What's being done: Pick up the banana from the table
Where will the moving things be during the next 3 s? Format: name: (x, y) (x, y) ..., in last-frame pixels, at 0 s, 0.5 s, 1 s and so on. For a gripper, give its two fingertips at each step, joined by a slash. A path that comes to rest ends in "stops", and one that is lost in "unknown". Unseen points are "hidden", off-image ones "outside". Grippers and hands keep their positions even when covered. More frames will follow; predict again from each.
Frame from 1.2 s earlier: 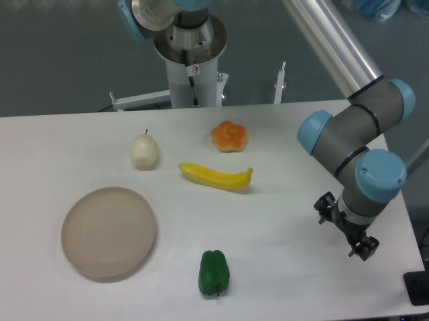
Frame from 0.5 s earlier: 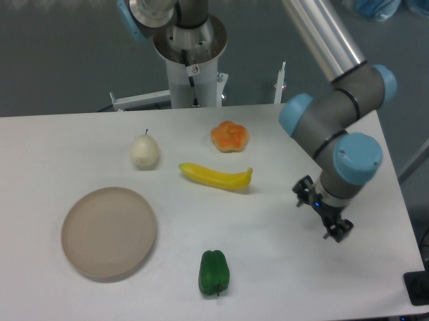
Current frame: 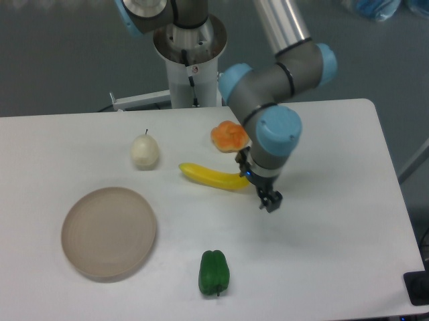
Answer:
yellow banana: (216, 177) (216, 177) (216, 185) (215, 193) (241, 194) (273, 208) (290, 223)
gripper: (262, 206)/(244, 176) (241, 189)/(225, 160) (238, 196)/(224, 169) (235, 189)/(231, 182) (266, 185)/(262, 178) (300, 198)/(294, 191) (315, 221)/(312, 218)

